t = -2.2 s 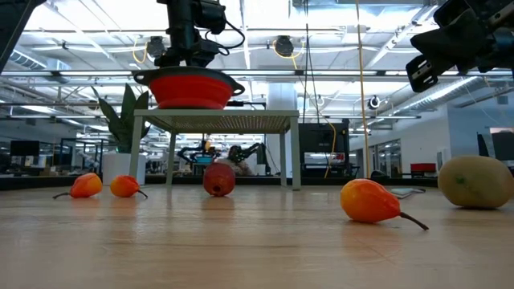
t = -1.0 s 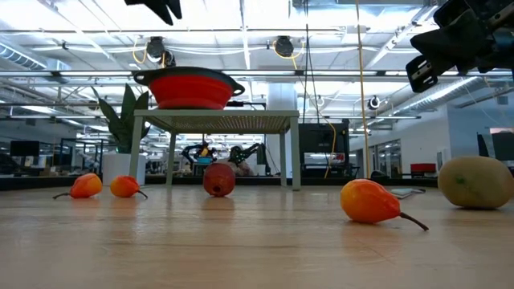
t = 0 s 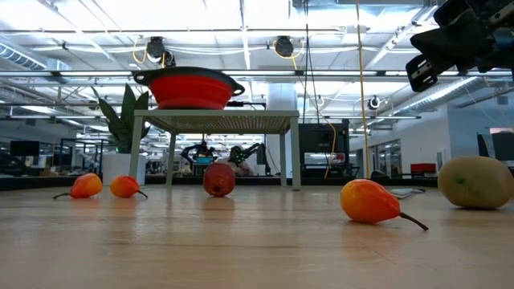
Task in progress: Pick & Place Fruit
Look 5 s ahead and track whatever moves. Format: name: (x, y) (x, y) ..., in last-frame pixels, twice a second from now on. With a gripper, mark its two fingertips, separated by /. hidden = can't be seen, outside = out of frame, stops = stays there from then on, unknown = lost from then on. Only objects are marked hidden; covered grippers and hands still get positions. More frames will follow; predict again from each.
robot's left gripper: outside outside (190, 7)/(190, 6) (171, 26)/(171, 25) (144, 42)/(144, 42) (122, 51)/(122, 51) (113, 53)/(113, 52) (108, 49)/(107, 48) stops
robot's right gripper: (411, 44)/(410, 44) (410, 26)/(410, 26) (408, 31)/(408, 31) (407, 32)/(407, 32) (406, 32)/(406, 32) (403, 31)/(403, 31) (398, 29)/(398, 29) (397, 11)/(397, 11) outside outside (411, 21)/(411, 21)

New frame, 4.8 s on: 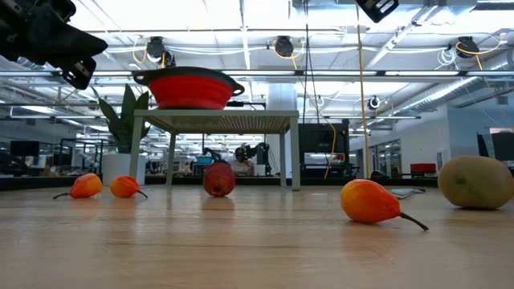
robot's right gripper: outside (434, 58)/(434, 58) (447, 88)/(428, 93) (476, 93)/(424, 110) (507, 131)/(437, 145) (505, 170)/(438, 174) (512, 200)/(441, 196) (489, 213)/(438, 208) (465, 203)/(423, 202) (385, 74)/(359, 98) outside

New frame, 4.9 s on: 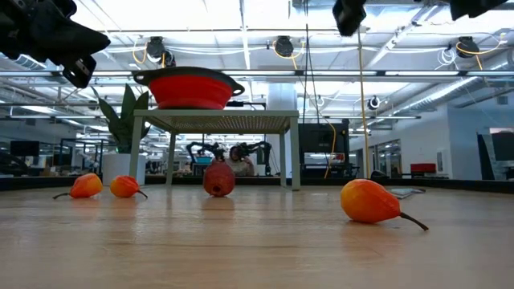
brown kiwi: hidden hidden hidden hidden (299, 1) hidden hidden hidden (238, 2) (238, 8) (239, 12)
robot's left gripper: (109, 42)/(107, 40) (108, 42)/(106, 40) (108, 42)/(106, 40) (108, 42)/(106, 40) (109, 42)/(107, 40) (120, 6)/(119, 2) outside outside outside outside (229, 10)/outside
robot's right gripper: outside outside outside outside/(304, 2) outside/(295, 9) outside outside outside (222, 11)/(229, 4) (224, 18)/(230, 10) (225, 23)/(230, 15)

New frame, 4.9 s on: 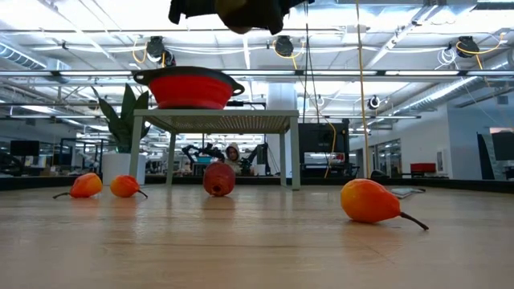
brown kiwi: (239, 12) (238, 13) (237, 18) (229, 19) (213, 25) (197, 32) (184, 37) hidden hidden hidden hidden
robot's left gripper: (229, 9)/outside (231, 16)/outside (231, 18)/(237, 7) (220, 22)/(225, 12) (196, 21)/(202, 14) (179, 20)/(188, 18) (183, 32)/(191, 28) (195, 56)/(204, 52) (193, 79)/(202, 76) (194, 79)/(203, 76) (187, 67)/(199, 61)
robot's right gripper: (226, 25)/(230, 16) (225, 24)/(230, 14) (225, 24)/(231, 16) (225, 24)/(233, 18) (243, 35)/(255, 25) (253, 44)/(259, 41) (261, 55)/(261, 54) (269, 71)/(269, 71) (270, 76)/(270, 76) stops

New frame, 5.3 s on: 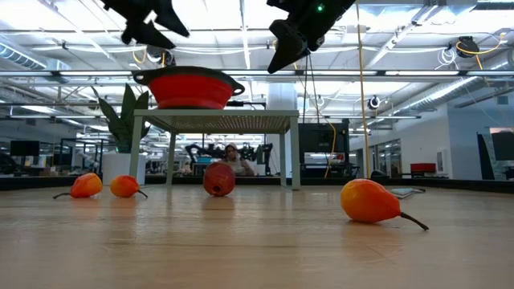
robot's left gripper: (175, 46)/(187, 35) (150, 42)/(157, 30) (142, 24)/(142, 23) (131, 25)/(131, 24) (127, 22)/(127, 21) (119, 19)/(118, 17) (111, 27)/(109, 25) (105, 23)/(104, 21) stops
robot's right gripper: (270, 76)/(270, 76) (271, 77)/(272, 77) (264, 81)/(264, 81) (306, 67)/(306, 67) (381, 46)/(381, 46) (470, 47)/(470, 47) outside outside outside outside outside

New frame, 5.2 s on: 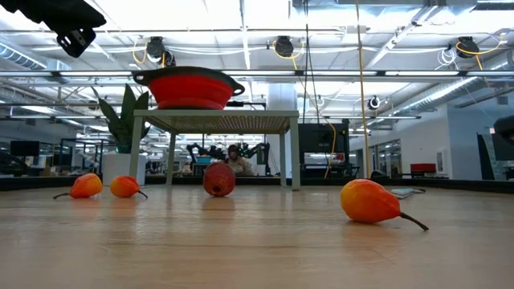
brown kiwi: hidden hidden (442, 6) (352, 0) hidden hidden hidden hidden hidden hidden hidden
robot's left gripper: (105, 23)/(104, 21) (106, 23)/(104, 21) (106, 23)/(104, 21) (106, 23)/(104, 21) (106, 23)/(104, 21) (106, 23)/(104, 21) (106, 22)/(104, 21) (108, 16)/(106, 15) (110, 9)/(109, 7) stops
robot's right gripper: outside outside outside/(404, 46) outside/(336, 11) outside outside outside outside outside outside outside/(331, 17)

